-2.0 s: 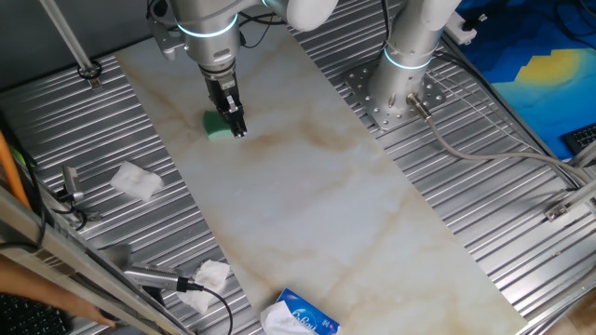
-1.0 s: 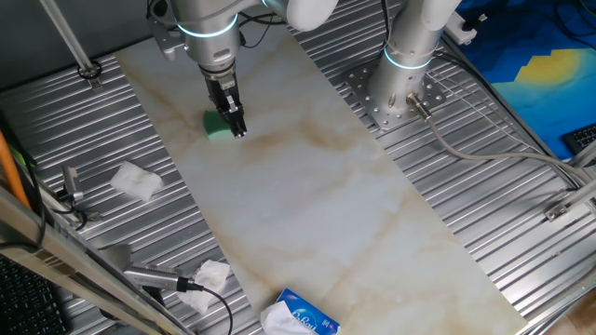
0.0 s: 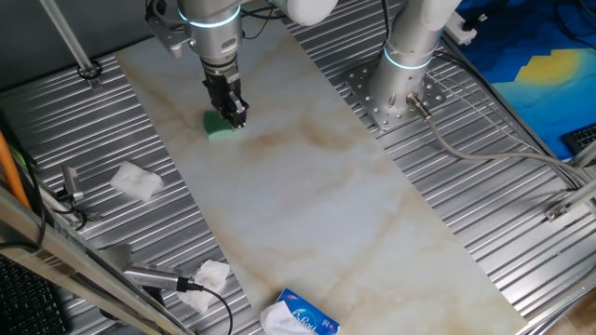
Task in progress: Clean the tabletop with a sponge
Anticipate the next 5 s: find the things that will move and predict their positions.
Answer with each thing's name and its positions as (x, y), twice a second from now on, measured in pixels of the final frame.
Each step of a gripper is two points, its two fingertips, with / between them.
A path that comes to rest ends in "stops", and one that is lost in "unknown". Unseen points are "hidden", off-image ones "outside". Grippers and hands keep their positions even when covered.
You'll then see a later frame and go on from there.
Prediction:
gripper: (237, 130)/(224, 116) (232, 125)/(230, 123) (230, 125)/(230, 125) (231, 124)/(231, 124) (228, 119)/(228, 119) (221, 110)/(221, 110) stops

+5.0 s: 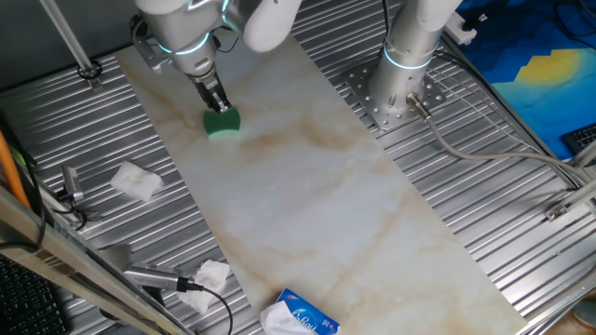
gripper: (220, 110)/(220, 110) (220, 110)/(220, 110) (213, 113)/(213, 113) (212, 110)/(212, 110) (211, 111)/(211, 111) (212, 113)/(212, 113) (214, 116)/(214, 113) (218, 126)/(213, 113) (220, 128)/(214, 113) stops

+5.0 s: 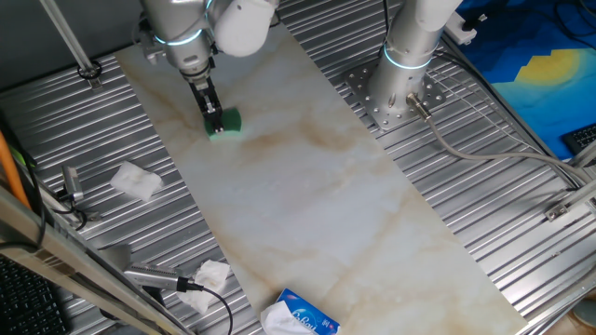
green sponge: (223, 124) (223, 123) (223, 123) (223, 124) (224, 125) (224, 126) (226, 129) (224, 134) (219, 136) (215, 137) (210, 138)
gripper: (220, 132)/(213, 111) (220, 134)/(215, 115) (220, 133)/(215, 116) (220, 131)/(216, 118) (221, 132)/(218, 123) (222, 134)/(219, 125) (223, 137)/(220, 128) (221, 141)/(218, 133) (214, 144)/(211, 136) (198, 147)/(195, 139) (197, 149)/(194, 141)

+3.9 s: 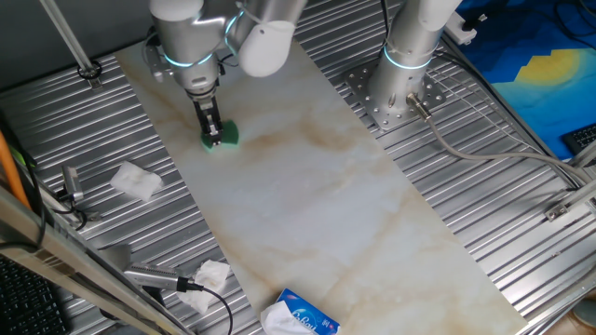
green sponge: (220, 136) (216, 137) (211, 138) (207, 139) (203, 140) stops
gripper: (214, 144)/(211, 136) (198, 147)/(195, 139) stops

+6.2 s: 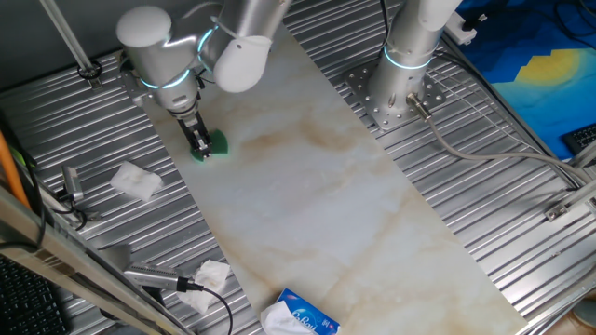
green sponge: (210, 146) (213, 150) (216, 150) stops
gripper: (207, 155)/(204, 148) (212, 160)/(209, 152) stops

